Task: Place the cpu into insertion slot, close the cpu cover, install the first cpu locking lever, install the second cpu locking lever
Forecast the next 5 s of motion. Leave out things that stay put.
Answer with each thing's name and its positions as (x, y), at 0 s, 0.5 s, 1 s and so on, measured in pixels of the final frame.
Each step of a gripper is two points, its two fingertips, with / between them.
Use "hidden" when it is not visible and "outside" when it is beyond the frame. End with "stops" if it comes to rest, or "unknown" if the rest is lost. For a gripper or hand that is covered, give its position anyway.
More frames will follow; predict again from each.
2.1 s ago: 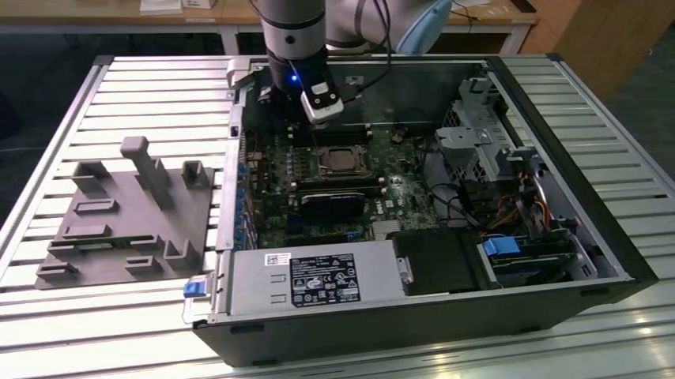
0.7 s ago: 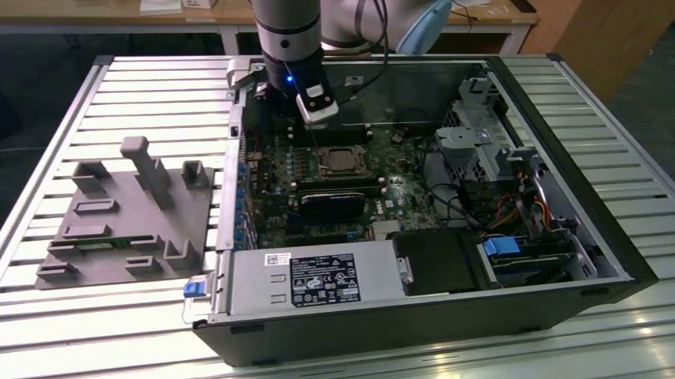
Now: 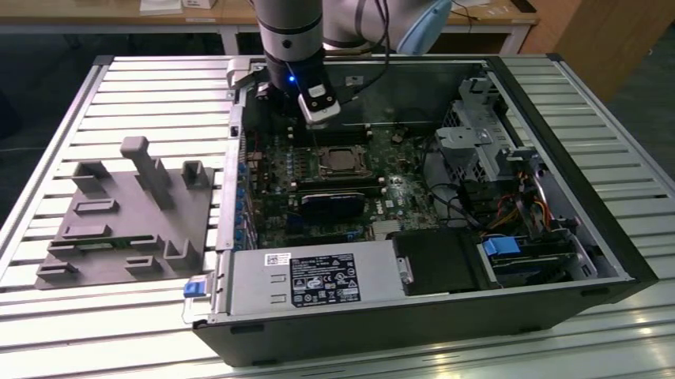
metal cpu locking lever: (314, 136) (316, 135) (321, 134) (331, 137) (336, 139) stops
gripper: (304, 133)/(304, 133) (309, 133)/(309, 133) (319, 133)/(318, 133) (327, 132)/(327, 132) (330, 133)/(329, 133) (333, 133)/(333, 133) (339, 133)/(339, 133) stops

